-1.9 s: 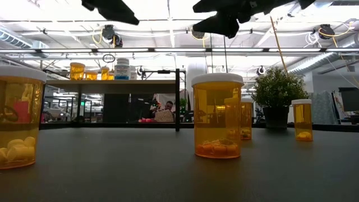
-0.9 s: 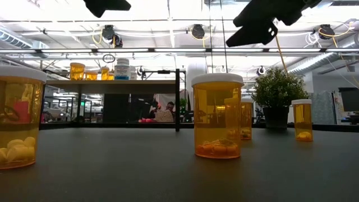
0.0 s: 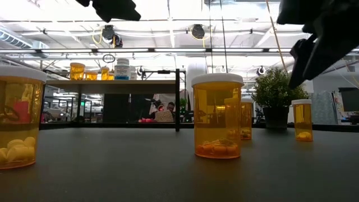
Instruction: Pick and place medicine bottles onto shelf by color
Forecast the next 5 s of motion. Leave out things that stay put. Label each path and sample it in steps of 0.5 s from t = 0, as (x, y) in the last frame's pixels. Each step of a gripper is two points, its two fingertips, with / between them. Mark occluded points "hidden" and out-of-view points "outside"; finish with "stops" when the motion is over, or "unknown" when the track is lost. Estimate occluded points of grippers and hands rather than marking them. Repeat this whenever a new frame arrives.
slim amber pill bottle with white cap: (303, 120) (303, 120) (303, 120) (302, 120) (281, 85) (248, 52) (216, 33) (199, 28) (191, 26) stops
left gripper: (140, 19)/(135, 6) (139, 19)/(134, 7) (139, 19)/(134, 7) (139, 19)/(134, 7) (140, 16)/(136, 4) (144, 12)/(138, 2) (148, 10)/(140, 2) (159, 20)/(150, 17) (178, 30)/(168, 33) (192, 38)/(179, 31) (191, 33)/(184, 27)
right gripper: (306, 79)/(291, 87) (315, 99)/(294, 102) (308, 105)/(296, 103) (304, 107)/(297, 103) (283, 70)/(277, 66) (250, 36)/(249, 36) (217, 20)/(222, 24) (201, 16)/(207, 22) (194, 15)/(199, 22) stops

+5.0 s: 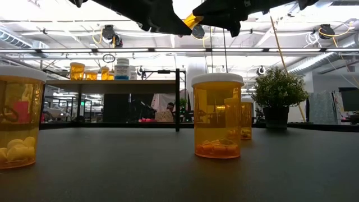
slim amber pill bottle with white cap: (190, 23) hidden hidden hidden hidden hidden hidden hidden hidden (201, 11) (202, 20)
right gripper: (193, 12)/(198, 22) (195, 7)/(198, 14) (197, 2)/(198, 6) outside outside outside outside outside outside (196, 5)/(196, 12) (196, 17)/(198, 24)

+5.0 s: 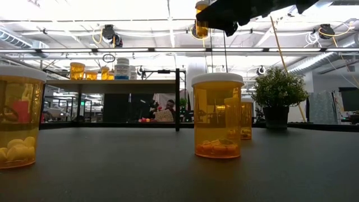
slim amber pill bottle with white cap: (202, 20) (203, 23) (202, 36) (200, 44) (198, 43) (195, 43) stops
left gripper: outside (200, 7)/(197, 8) (194, 13)/(191, 12) (191, 18)/(188, 17) (192, 22)/(189, 23) (193, 26)/(189, 28) (195, 31)/(190, 32) (197, 36)/(191, 36) stops
right gripper: (196, 17)/(198, 24) (197, 21)/(199, 27) (196, 36)/(198, 40) (195, 44)/(197, 47) (192, 43)/(194, 46) (189, 42)/(191, 46) (188, 42)/(190, 46) (189, 43)/(190, 47) (189, 42)/(191, 47) stops

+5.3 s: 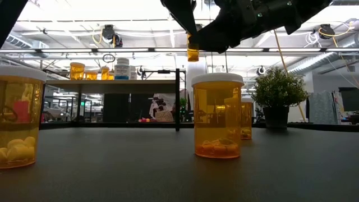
slim amber pill bottle with white cap: (193, 45) (182, 29) (171, 27) (161, 33) (150, 40) (149, 51) (150, 64) (149, 73) (148, 75) stops
left gripper: (196, 36)/(191, 35) (184, 22)/(181, 20) (173, 20)/(171, 18) (162, 28)/(160, 27) (151, 36)/(149, 35) (150, 47)/(148, 46) (151, 60)/(149, 59) (151, 69)/(148, 68) (150, 73)/(146, 70) stops
right gripper: (188, 39)/(189, 47) (208, 41)/(211, 37) (216, 39)/(220, 33) (217, 34)/(219, 32) (218, 29)/(218, 32) (218, 28)/(218, 31) (218, 26)/(217, 30) stops

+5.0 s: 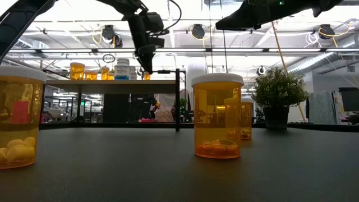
left gripper: (151, 74)/(144, 69) (152, 43)/(148, 40) (144, 8)/(140, 5) outside (114, 6)/(109, 3) outside outside outside (2, 36)/(61, 53) (0, 69)/(53, 81) (4, 83)/(51, 90)
right gripper: (216, 24)/(217, 27) (216, 24)/(217, 27) (216, 22)/(216, 27) (217, 17)/(215, 26) (218, 16)/(213, 28) (214, 25)/(209, 35) (211, 32)/(207, 40) (214, 35)/(209, 42) (216, 36)/(211, 44) stops

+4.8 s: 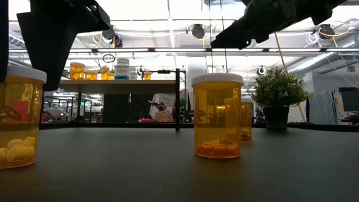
amber bottle with large pale tablets: (16, 117) (19, 116) (19, 115) (57, 52) (93, 46) (129, 40) (149, 41) (146, 54) (143, 67) (142, 72) (143, 73)
left gripper: (0, 82)/(50, 90) (10, 84)/(53, 89) (13, 84)/(52, 89) (52, 24)/(78, 35) (90, 26)/(105, 33) (128, 28)/(131, 30) (149, 35)/(147, 33) (147, 48)/(144, 46) (144, 61)/(142, 59) (144, 67)/(141, 64) (144, 66)/(142, 64)

